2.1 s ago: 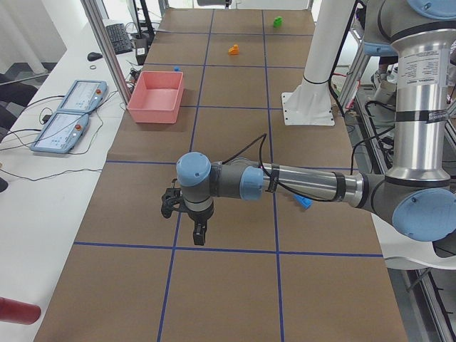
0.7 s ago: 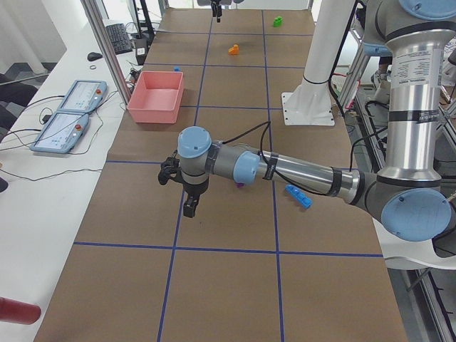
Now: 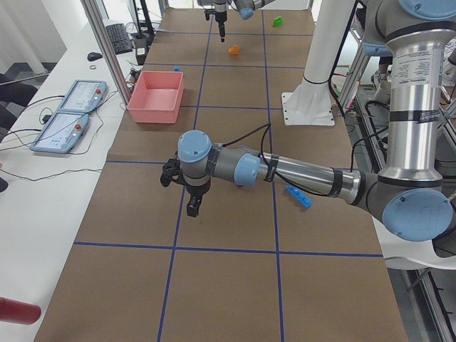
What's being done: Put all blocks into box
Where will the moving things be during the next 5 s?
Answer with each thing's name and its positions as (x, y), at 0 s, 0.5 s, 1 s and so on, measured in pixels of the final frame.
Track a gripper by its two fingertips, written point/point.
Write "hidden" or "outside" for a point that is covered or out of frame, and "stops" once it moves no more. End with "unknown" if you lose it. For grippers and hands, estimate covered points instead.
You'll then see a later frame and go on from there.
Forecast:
orange block: (234, 50) (234, 50) (234, 50) (232, 49) (228, 44) (220, 37) (213, 31) (207, 28) (202, 27) (199, 26) (197, 26)
robot's left gripper: (196, 213)/(204, 191) (196, 212)/(204, 189) (196, 212)/(204, 189) (196, 210)/(204, 187) (198, 203)/(206, 181) (215, 180)/(223, 161) (225, 171)/(236, 157) (228, 171)/(241, 160) (229, 176)/(243, 165) (230, 180)/(243, 171) (232, 183)/(245, 174)
robot's right gripper: (223, 43)/(222, 37) (232, 51)/(230, 44) (236, 53)/(234, 47) (237, 52)/(236, 49) (231, 43)/(231, 40) (224, 38)/(224, 36) (216, 35)/(216, 33) (210, 32)/(209, 30) (205, 30)/(205, 29) (203, 29)/(203, 28) (201, 29)/(201, 28)

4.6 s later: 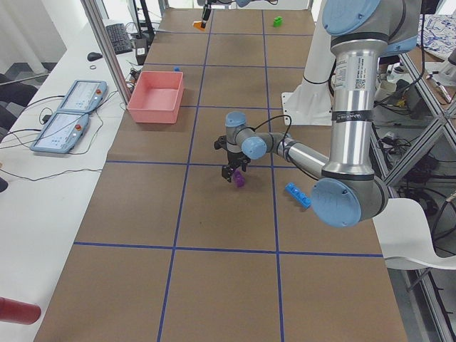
orange block: (199, 26) (197, 26) (195, 27) (187, 35) (171, 54) (163, 70) (162, 88) (164, 100) stops
purple block: (237, 177) (239, 172) (242, 167) (244, 160) (245, 147) (241, 134) (233, 115) (218, 94) (200, 79) (184, 74) (169, 75)
robot's left gripper: (230, 181)/(244, 172) (232, 183)/(245, 174) (238, 175)/(242, 171) (242, 162)/(246, 158) (244, 152)/(248, 147) (240, 141)/(244, 136) (231, 114)/(233, 108) (218, 95)/(220, 89) (200, 82)/(201, 75) (187, 71)/(186, 64) (171, 79)/(168, 73)
robot's right gripper: (203, 29)/(202, 28) (201, 29)/(201, 29) (201, 30)/(201, 29) (192, 37)/(191, 36) (172, 59)/(172, 57) (163, 77)/(164, 74) (163, 83)/(163, 79) (158, 74)/(158, 67) (164, 58)/(163, 53) (177, 52)/(174, 47) (183, 54)/(179, 48)

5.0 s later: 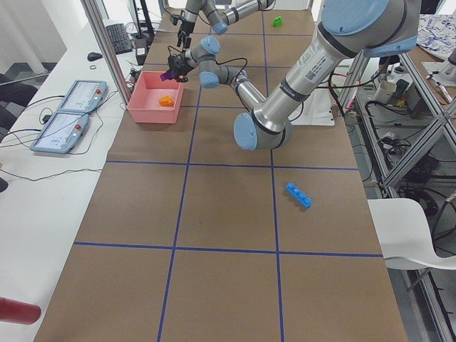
purple block: (168, 75) (160, 81) (156, 89) (156, 97) (155, 105) stops
small blue block: hidden hidden hidden hidden hidden hidden hidden (167, 58) (162, 57) (160, 64) (157, 76)
robot's left gripper: (171, 80)/(168, 74) (161, 88)/(158, 83) (156, 91)/(152, 85) (159, 92)/(150, 79) (164, 84)/(154, 70) (165, 81)/(155, 67) (168, 78)/(158, 65) (183, 79)/(174, 66) (203, 104)/(199, 91) (215, 118)/(216, 107) (228, 131)/(234, 120)
robot's right gripper: (183, 55)/(179, 48) (186, 60)/(182, 53) (184, 66)/(180, 58) (179, 71)/(176, 62) (178, 75)/(175, 66) (178, 76)/(176, 69) (175, 71)/(174, 68) (165, 56)/(165, 54) (160, 57)/(160, 54) (161, 69)/(161, 66) (158, 73)/(158, 69)

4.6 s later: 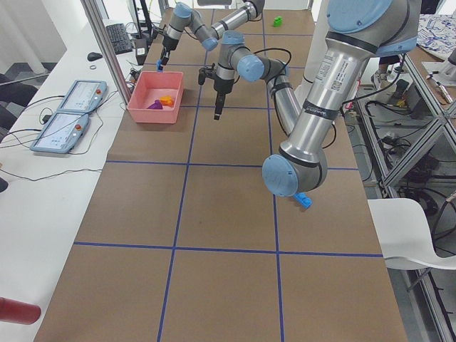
small blue block: (160, 66) (156, 79) (153, 92) (150, 103) stops
robot's left gripper: (217, 120)/(219, 109) (231, 134)/(237, 123) (249, 146)/(257, 135) (265, 165)/(274, 153) (275, 188)/(284, 174) (284, 191)/(294, 177) (295, 192)/(304, 178) (296, 196)/(305, 182) (296, 198)/(305, 185) (298, 199)/(304, 188) (299, 192)/(302, 187)
robot's right gripper: (160, 70)/(160, 68) (158, 73)/(158, 68) (159, 67)/(158, 60) (173, 52)/(173, 48) (193, 40)/(193, 36) (209, 32)/(207, 26) (215, 29)/(212, 23) (218, 28)/(215, 21) (219, 27)/(216, 21) (220, 26)/(217, 20) (223, 24)/(219, 17)

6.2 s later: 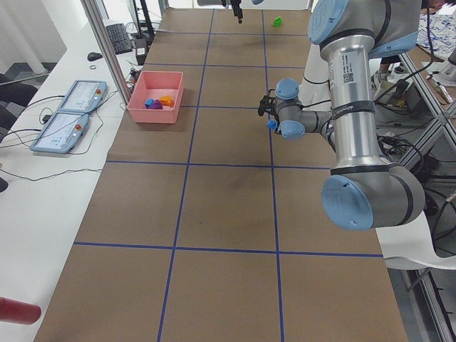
long blue block: (277, 127) (261, 112) (253, 104) (244, 96) (238, 90) (234, 87) (231, 82) (227, 77) (220, 71) (201, 65) (183, 67)
green block: (277, 22) (277, 22) (277, 22) (277, 22) (277, 22) (277, 22) (277, 21) (277, 18) (274, 14) (264, 7) hidden
robot's left gripper: (281, 133)/(283, 127) (263, 116)/(266, 110) (248, 102)/(251, 96) (244, 98)/(246, 92) (244, 98)/(246, 91) (239, 95)/(242, 88) (233, 90)/(235, 84) (232, 85)/(234, 79) (224, 75)/(225, 69) (202, 65)/(201, 59) (181, 72)/(178, 66)
robot's right gripper: (240, 24)/(236, 17) (253, 24)/(247, 18) (267, 22)/(260, 17) (277, 20)/(270, 16) (280, 21)/(273, 17) (281, 22)/(275, 18) (280, 23)/(276, 21) (278, 23)/(275, 22) (277, 17)/(274, 15) (267, 10)/(265, 8) outside

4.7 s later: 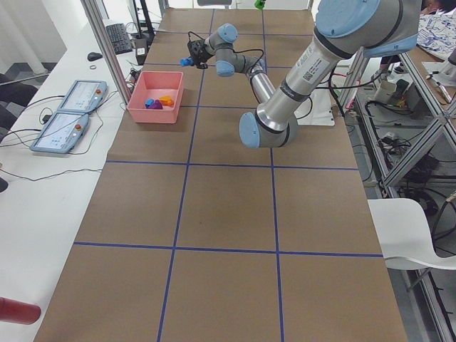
long blue block: (192, 62) (175, 71) (159, 80) (151, 87) (148, 92) (144, 98) stops
green block: (259, 4) hidden hidden hidden hidden hidden hidden (163, 45) (163, 56) (164, 75) (164, 90)
robot's left gripper: (192, 66)/(190, 60) (171, 79)/(167, 73) (155, 88)/(151, 82) (165, 88)/(155, 76) (173, 84)/(161, 73) (169, 87)/(160, 76) (164, 106)/(160, 95) (173, 125)/(171, 112) (183, 137)/(183, 124) (188, 143)/(187, 128) (194, 152)/(196, 138)
robot's right gripper: (261, 5)/(259, 3) outside outside outside outside outside (176, 16)/(175, 14) (168, 36)/(167, 34) (160, 61)/(160, 58) (158, 74)/(158, 71) (159, 72)/(159, 64)

